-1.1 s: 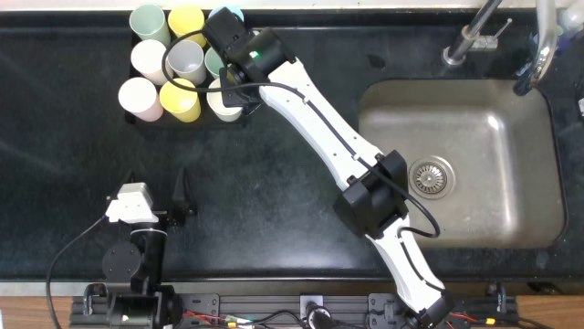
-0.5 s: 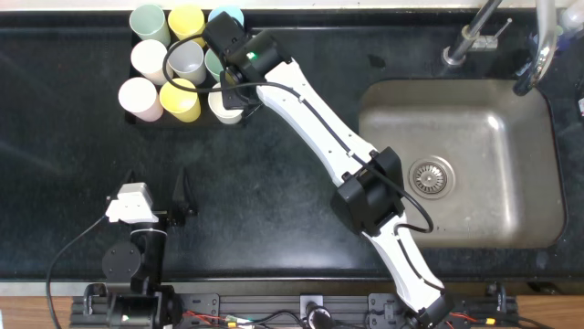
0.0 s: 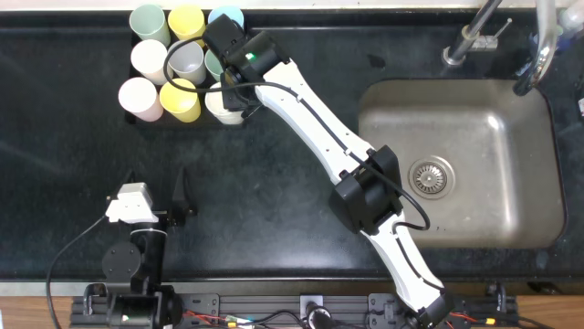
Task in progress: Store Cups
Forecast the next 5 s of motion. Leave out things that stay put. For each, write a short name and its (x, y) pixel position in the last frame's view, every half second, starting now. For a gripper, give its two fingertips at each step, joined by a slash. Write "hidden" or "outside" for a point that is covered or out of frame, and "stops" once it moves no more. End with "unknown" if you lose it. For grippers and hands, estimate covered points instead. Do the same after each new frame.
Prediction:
robot's right gripper: (236, 101)/(260, 99) (234, 107)/(271, 103) (252, 88)/(303, 83) (328, 65)/(384, 74) (381, 103)/(431, 118) (394, 122)/(442, 139) (438, 114)/(479, 136) (431, 145)/(469, 163) (432, 153)/(468, 169) (442, 157)/(477, 175) (442, 157)/(477, 175)

